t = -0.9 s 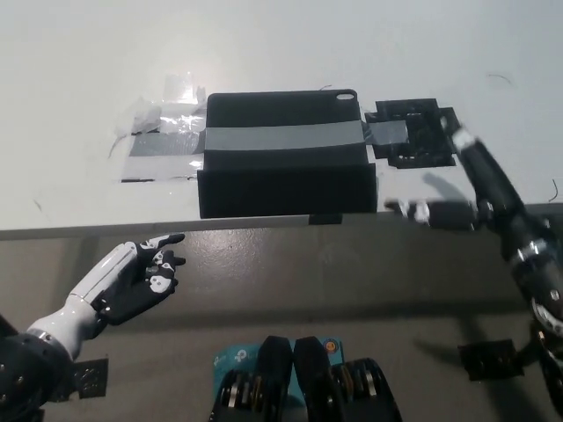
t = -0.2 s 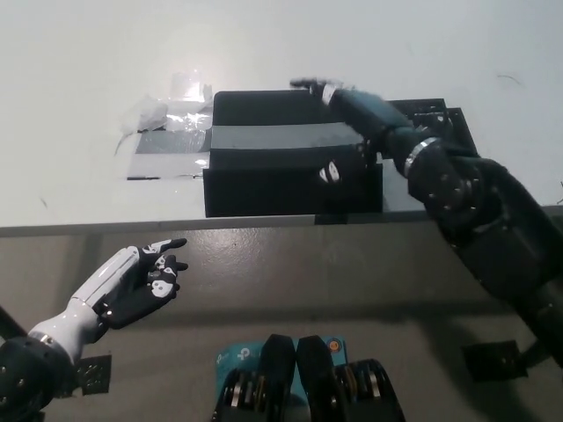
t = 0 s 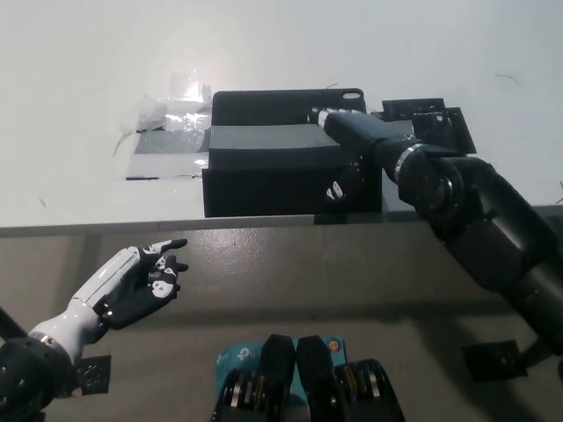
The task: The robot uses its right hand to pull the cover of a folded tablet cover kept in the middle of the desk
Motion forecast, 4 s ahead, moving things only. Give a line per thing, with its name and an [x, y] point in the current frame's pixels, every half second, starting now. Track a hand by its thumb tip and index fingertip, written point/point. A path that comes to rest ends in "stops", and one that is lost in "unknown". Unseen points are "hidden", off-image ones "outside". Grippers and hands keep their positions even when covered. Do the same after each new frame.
black tablet cover: [291, 154] [291, 154] [292, 155] [292, 156] [292, 165] [291, 171] [290, 176] [289, 181] [289, 182]
left robot hand: [172, 257]/[186, 241] [172, 257]/[187, 241] [172, 253]/[187, 237] [173, 242]/[188, 225] [172, 233]/[187, 217] [171, 233]/[186, 218] [169, 241]/[184, 226] [168, 250]/[183, 235] [167, 253]/[182, 238]
right robot hand: [325, 201]/[308, 117] [325, 230]/[295, 156] [327, 245]/[297, 171] [320, 253]/[300, 177] [318, 295]/[308, 222] [324, 325]/[323, 249] [374, 295]/[390, 211] [422, 255]/[453, 170] [424, 249]/[457, 170]

